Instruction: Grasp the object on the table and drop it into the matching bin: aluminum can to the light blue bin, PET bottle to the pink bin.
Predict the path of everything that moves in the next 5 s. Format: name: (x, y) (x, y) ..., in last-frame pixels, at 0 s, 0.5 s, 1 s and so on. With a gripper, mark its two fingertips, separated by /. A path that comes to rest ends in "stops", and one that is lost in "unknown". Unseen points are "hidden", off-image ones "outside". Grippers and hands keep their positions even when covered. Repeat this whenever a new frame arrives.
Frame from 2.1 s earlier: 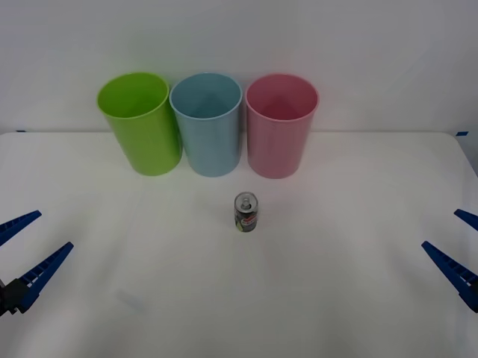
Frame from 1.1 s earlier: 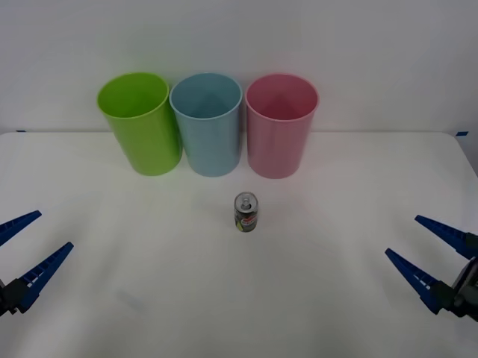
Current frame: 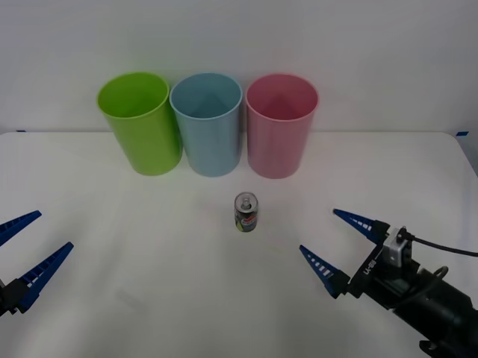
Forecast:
black aluminum soda can: (246, 212) (246, 212) (246, 212) (246, 212) (246, 212) (246, 212) (246, 212) (245, 211) (244, 207) (243, 196) (246, 178)
robot's right gripper: (304, 244)/(335, 212) (279, 240)/(309, 210) (262, 236)/(292, 207) (244, 230)/(273, 202) (232, 223)/(260, 197) (224, 221)/(253, 195) (227, 217)/(250, 197) (237, 207)/(239, 206) (234, 205)/(235, 203) (234, 190)/(236, 189) (235, 172)/(237, 170)

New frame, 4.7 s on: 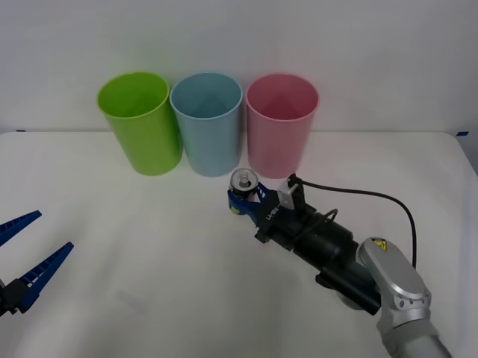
black aluminum soda can: (242, 192) (248, 171) (247, 144) (234, 113) (227, 93) (226, 78) (224, 64) (220, 63) (216, 69) hidden hidden
robot's right gripper: (233, 185)/(234, 183) (236, 165)/(238, 164) (235, 141)/(237, 139) (223, 108)/(224, 107) (208, 76)/(210, 75) (201, 58)/(204, 57) (213, 52)/(215, 51) (213, 55)/(215, 54) (207, 61)/(209, 60) (192, 69)/(218, 57) (186, 72)/(225, 54)

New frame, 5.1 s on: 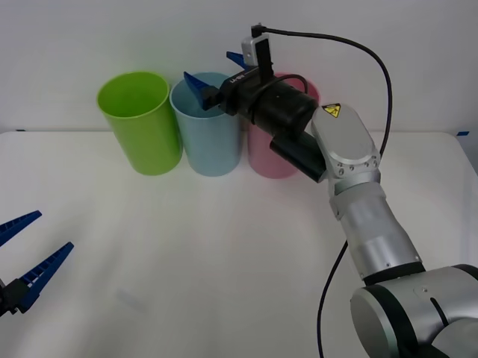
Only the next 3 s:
robot's right gripper: (186, 71)/(225, 54) (181, 80)/(219, 61) (203, 112)/(236, 86) (247, 160)/(275, 129) (287, 192)/(315, 157) (322, 230)/(347, 194) (348, 256)/(373, 221)

